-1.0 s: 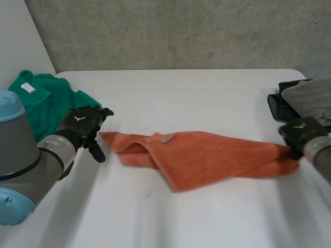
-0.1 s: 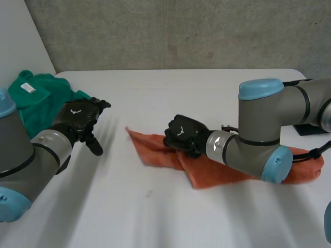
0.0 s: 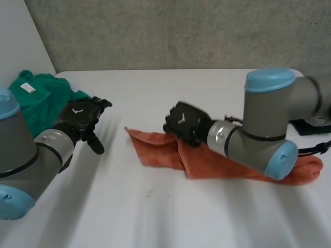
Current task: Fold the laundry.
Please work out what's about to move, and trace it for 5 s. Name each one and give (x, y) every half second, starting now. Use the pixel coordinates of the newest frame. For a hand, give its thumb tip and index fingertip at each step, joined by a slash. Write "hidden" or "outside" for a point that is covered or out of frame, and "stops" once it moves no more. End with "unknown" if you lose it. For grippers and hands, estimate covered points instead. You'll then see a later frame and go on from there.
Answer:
orange towel: (224, 158) (218, 144) (215, 150) (185, 151) (163, 131) (158, 45) (162, 130) (165, 127) (167, 154) (163, 28) (165, 96)
left robot hand: (101, 152)/(111, 105) (138, 150)/(154, 106) (127, 165)/(142, 115) (118, 144)/(124, 115) (101, 94)/(105, 75) (76, 53)/(75, 34) (87, 157)/(92, 132) (60, 153)/(67, 135) (54, 132)/(62, 116) outside (84, 107)/(87, 90)
right robot hand: (185, 142)/(168, 130) (190, 112)/(171, 96) (188, 131)/(169, 115) (209, 138)/(191, 124) (223, 97)/(213, 83) (253, 50)/(246, 27) (251, 140)/(239, 123) (284, 141)/(268, 123) (303, 121)/(287, 106) outside (261, 99)/(253, 83)

